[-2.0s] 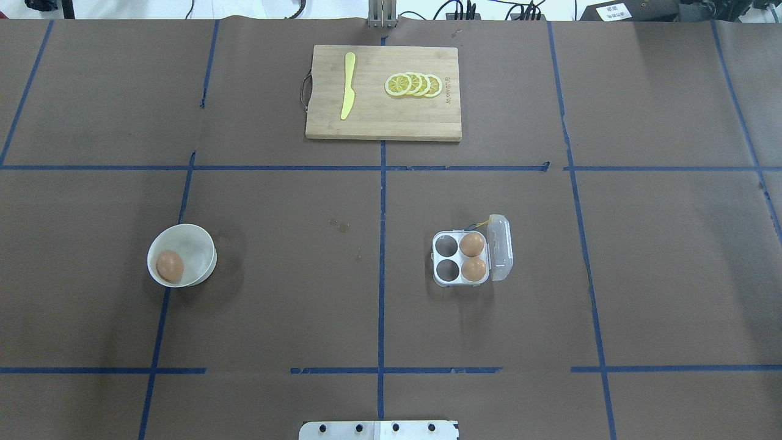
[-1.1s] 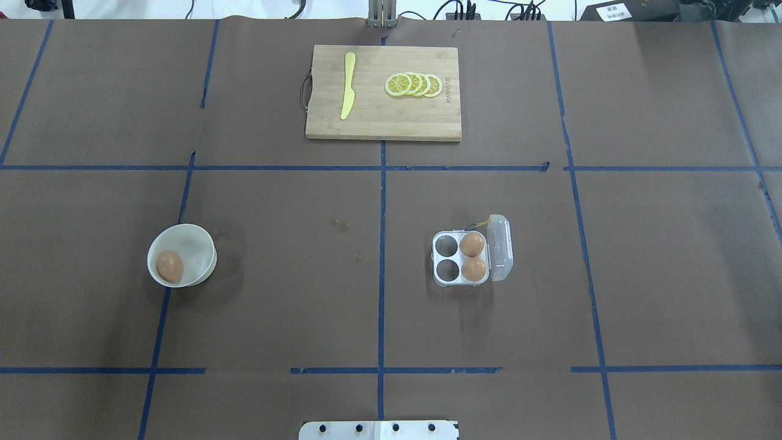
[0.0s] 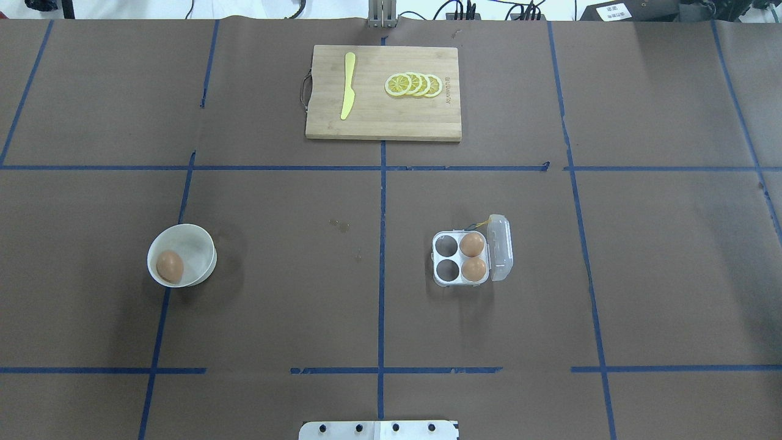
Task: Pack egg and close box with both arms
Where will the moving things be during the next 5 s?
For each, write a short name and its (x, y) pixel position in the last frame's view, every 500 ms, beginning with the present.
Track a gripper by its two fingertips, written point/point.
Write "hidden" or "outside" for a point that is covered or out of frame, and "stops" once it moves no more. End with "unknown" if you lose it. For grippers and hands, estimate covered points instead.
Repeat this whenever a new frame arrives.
robot's left gripper: outside outside outside (27, 129)/(67, 140) (108, 180)/(142, 182) (142, 218)/(176, 216) (156, 244)/(190, 242) (159, 252)/(192, 251) (161, 259)/(194, 258) stops

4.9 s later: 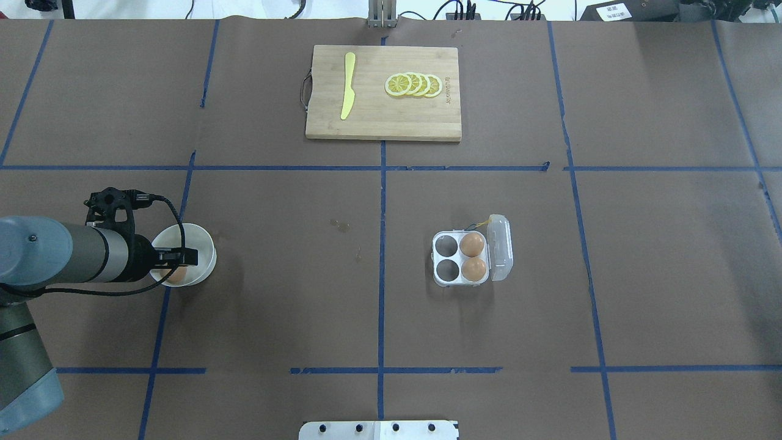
brown egg: (175, 269) (183, 270) (186, 269) (185, 270) (185, 273) (188, 273) (192, 267) (203, 247) (244, 215) (315, 193) (374, 204)
robot's left gripper: (164, 262)/(198, 260) (173, 262)/(208, 261) (177, 260)/(207, 259) (178, 261)/(207, 261) (181, 268)/(211, 268) (185, 272)/(213, 273) (187, 271)/(212, 272) (186, 252)/(211, 254) (229, 219)/(253, 220) (317, 195)/(341, 193) (385, 208)/(409, 208)

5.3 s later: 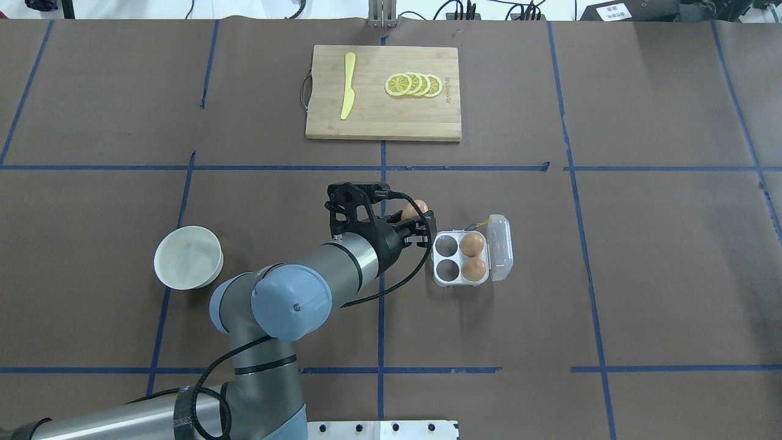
brown egg: (414, 211) (429, 220) (440, 230) (447, 240) (450, 248) (454, 255) (456, 258) (455, 262) (454, 264) stops
robot's left gripper: (408, 216)/(433, 217) (424, 222)/(448, 226) (431, 232)/(455, 238) (445, 243)/(469, 251) (447, 251)/(471, 260) (446, 255)/(470, 264) (448, 258)/(471, 267) (448, 258)/(472, 268) (445, 257)/(475, 269) (444, 256)/(482, 272) (447, 252)/(492, 272)

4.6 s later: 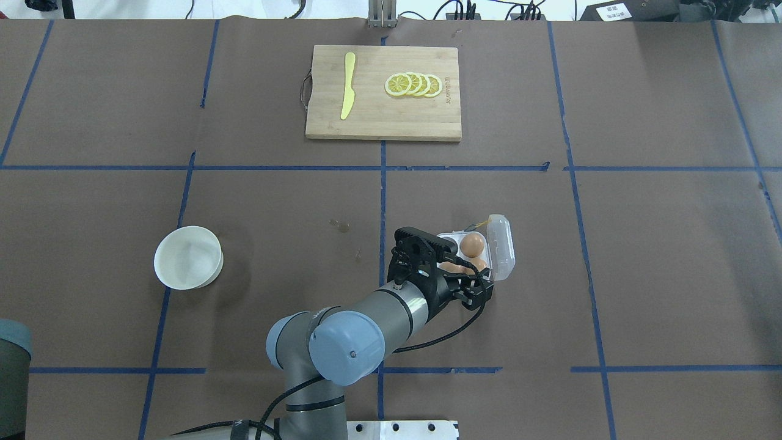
robot's left gripper: (444, 256)/(488, 274) (435, 250)/(479, 270) (368, 218)/(412, 235) (254, 138)/(301, 158) (104, 107)/(151, 132) outside outside outside stops
robot's right gripper: outside outside outside outside outside (727, 183)/(772, 185) (651, 225)/(697, 224) (576, 259)/(622, 259) (495, 252)/(542, 254) (452, 235)/(502, 240) (503, 195)/(556, 196)

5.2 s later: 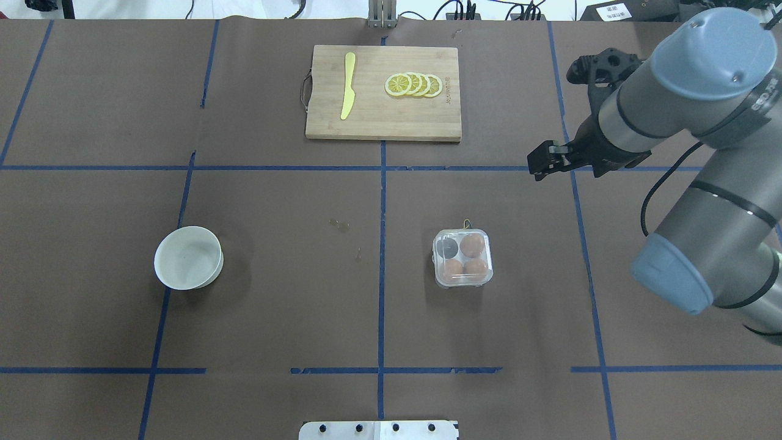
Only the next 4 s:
robot's right gripper: (544, 177)/(598, 174) (711, 155)/(764, 139) outside outside outside outside stops

